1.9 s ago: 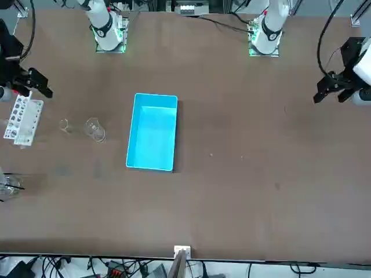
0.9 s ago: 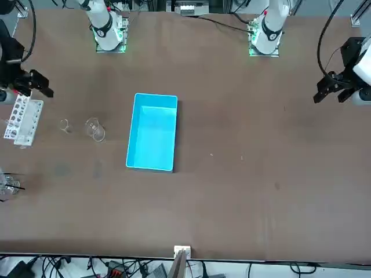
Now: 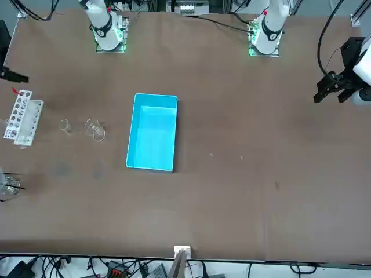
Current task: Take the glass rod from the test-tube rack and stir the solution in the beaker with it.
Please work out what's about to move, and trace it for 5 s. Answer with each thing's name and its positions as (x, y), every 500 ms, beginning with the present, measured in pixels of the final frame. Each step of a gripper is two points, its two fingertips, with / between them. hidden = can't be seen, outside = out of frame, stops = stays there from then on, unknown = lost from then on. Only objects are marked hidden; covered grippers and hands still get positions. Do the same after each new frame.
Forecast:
left gripper: (28, 81)/(27, 79) (8, 86)/(8, 83) (19, 95)/(20, 93) (22, 102)/(24, 100) (25, 106)/(26, 104) (25, 107)/(27, 105) (25, 107)/(27, 105) (24, 107)/(26, 105) (24, 107)/(26, 105) (23, 108)/(25, 105) (18, 107)/(20, 105)

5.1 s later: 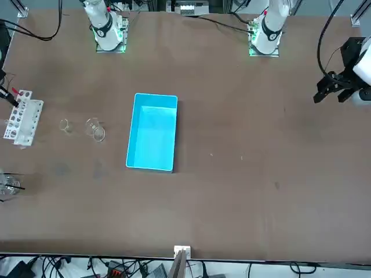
clear glass stirring rod: (21, 108) (18, 104) (16, 99) (35, 103) (69, 115) (83, 120) (89, 123) (91, 127) (94, 130) stops
left gripper: (17, 107)/(19, 104) (12, 100)/(13, 97) (8, 94)/(9, 91) (29, 101)/(31, 98) (64, 113)/(66, 110) (79, 119)/(80, 116) (84, 122)/(86, 119) (87, 126)/(89, 123) (92, 129)/(93, 126) (94, 130)/(95, 127) (94, 131)/(96, 129)

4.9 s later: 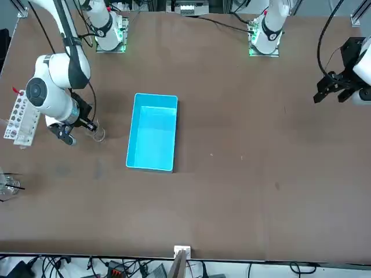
clear glass stirring rod: (97, 131) (93, 133) (91, 133) (91, 130) (94, 129) (96, 133) (92, 136) (91, 132) (93, 130) (95, 133) (90, 136)
left gripper: (95, 131)/(97, 128) (91, 133)/(93, 130) (88, 132)/(90, 130) (88, 129)/(90, 126) (92, 127)/(93, 125) (93, 132)/(95, 129) (89, 135)/(90, 132) (88, 131)/(90, 128) (90, 130)/(92, 126) (92, 133)/(95, 130) (86, 136)/(89, 131)

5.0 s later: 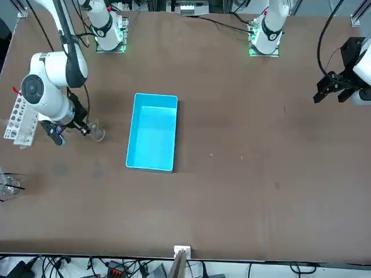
clear glass stirring rod: (90, 136) (85, 127) (62, 120) (34, 115) (13, 109) (7, 106) (8, 104) (10, 103) (13, 104) (19, 107) (20, 108)
left gripper: (86, 136)/(89, 131) (79, 126)/(84, 121) (51, 119)/(58, 115) (23, 113)/(29, 110) outside outside outside (1, 99)/(2, 96) (5, 101)/(6, 98) (13, 105)/(15, 102) (14, 106)/(16, 103)

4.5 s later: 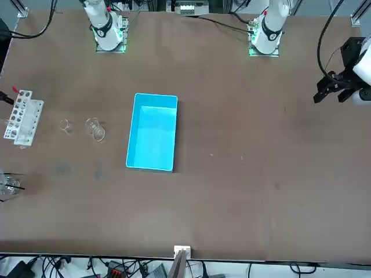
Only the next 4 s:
left gripper: (13, 105)/(15, 102) (14, 106)/(16, 103) (16, 107)/(18, 104) (18, 108)/(20, 105) (19, 106)/(21, 103) (19, 105)/(22, 102) (16, 99)/(18, 96) (18, 101)/(20, 97) (49, 102)/(26, 100)

